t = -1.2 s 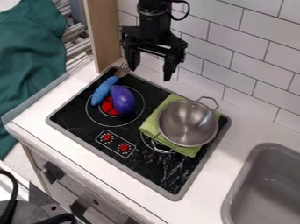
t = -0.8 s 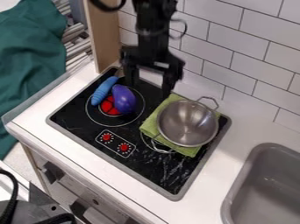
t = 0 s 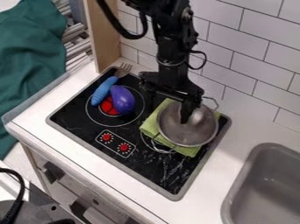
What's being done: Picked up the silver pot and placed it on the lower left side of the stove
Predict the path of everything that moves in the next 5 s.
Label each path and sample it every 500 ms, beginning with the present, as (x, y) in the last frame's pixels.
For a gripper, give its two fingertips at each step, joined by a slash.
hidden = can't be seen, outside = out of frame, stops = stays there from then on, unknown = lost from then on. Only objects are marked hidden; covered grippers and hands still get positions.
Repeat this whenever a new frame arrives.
silver pot: (187, 123) (187, 123) (190, 123) (196, 120) (208, 96) (146, 91) (83, 86) (78, 106) (80, 114) (74, 114) (72, 115)
black robot gripper: (150, 112)/(183, 123) (153, 115)/(177, 125) (158, 117)/(170, 122) (166, 112)/(172, 115) (180, 83)/(186, 87) (116, 83)/(122, 85) (52, 82)/(59, 83) (46, 101)/(54, 103) (50, 110)/(57, 111) (40, 96)/(67, 98) (62, 61)/(95, 69)

